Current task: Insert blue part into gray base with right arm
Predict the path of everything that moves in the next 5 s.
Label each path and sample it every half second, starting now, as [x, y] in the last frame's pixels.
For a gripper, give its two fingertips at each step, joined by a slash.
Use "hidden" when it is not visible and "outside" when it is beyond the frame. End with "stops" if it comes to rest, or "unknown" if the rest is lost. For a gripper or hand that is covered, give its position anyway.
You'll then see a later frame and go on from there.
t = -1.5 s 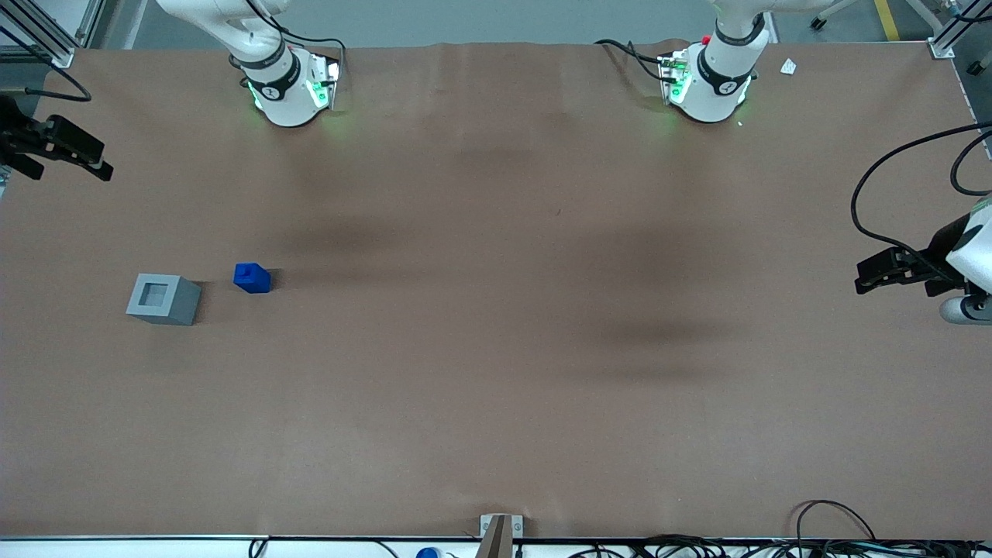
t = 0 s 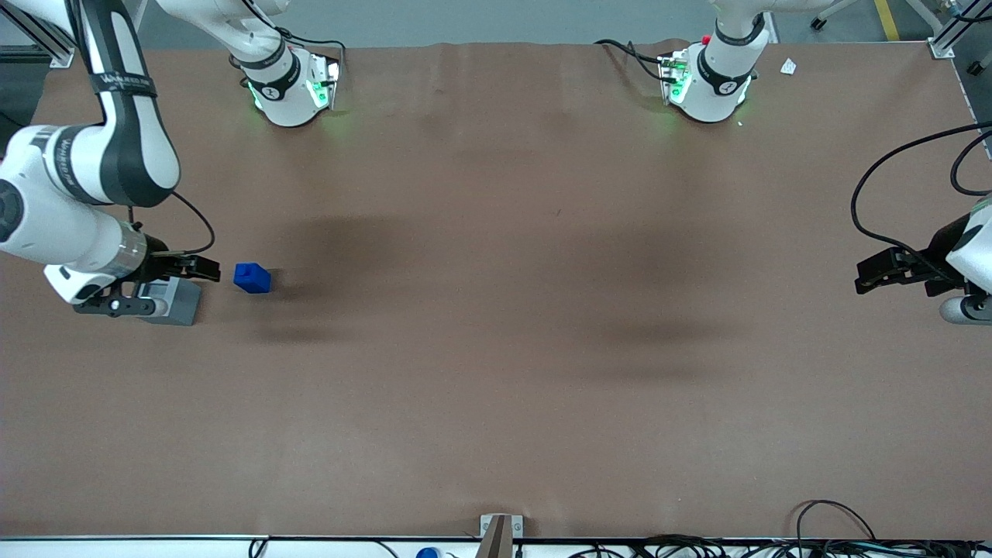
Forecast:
blue part: [253, 277] [253, 277] [253, 277] [253, 278] [253, 279] [226, 283] [191, 290] [148, 288] stops
gripper: [171, 276]/[216, 276] [183, 266]/[224, 265] [204, 268]/[244, 266] [221, 272]/[258, 269] [230, 271]/[260, 269] [231, 277]/[252, 276] [176, 280]/[199, 280] [130, 279]/[153, 281] stops

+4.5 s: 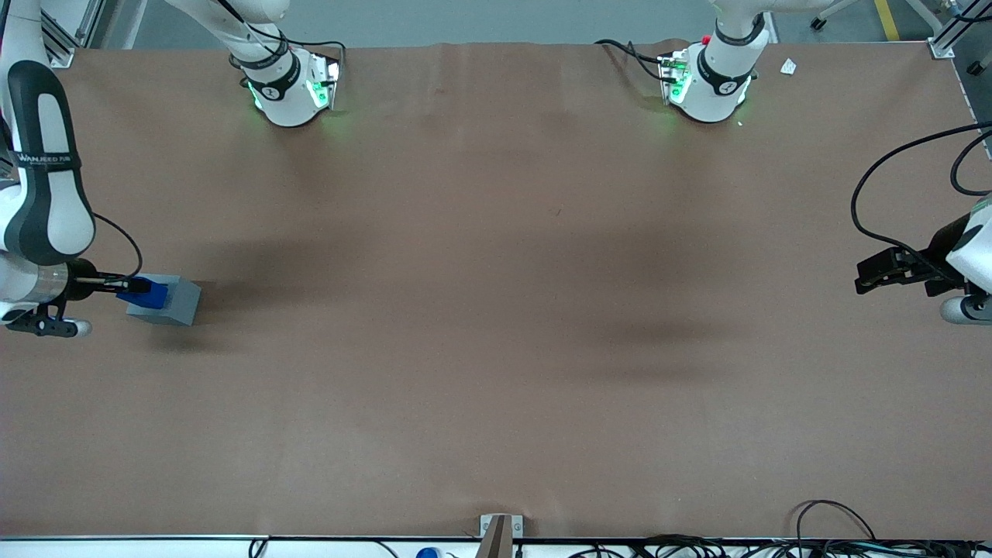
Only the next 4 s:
gripper: [126, 284]/[148, 286] [124, 283]/[146, 285] [122, 282]/[144, 283] [125, 284]/[147, 285] [123, 287]/[149, 288] [97, 291]/[142, 290] [64, 245]/[120, 238] [59, 225]/[120, 216] [88, 214]/[148, 207]

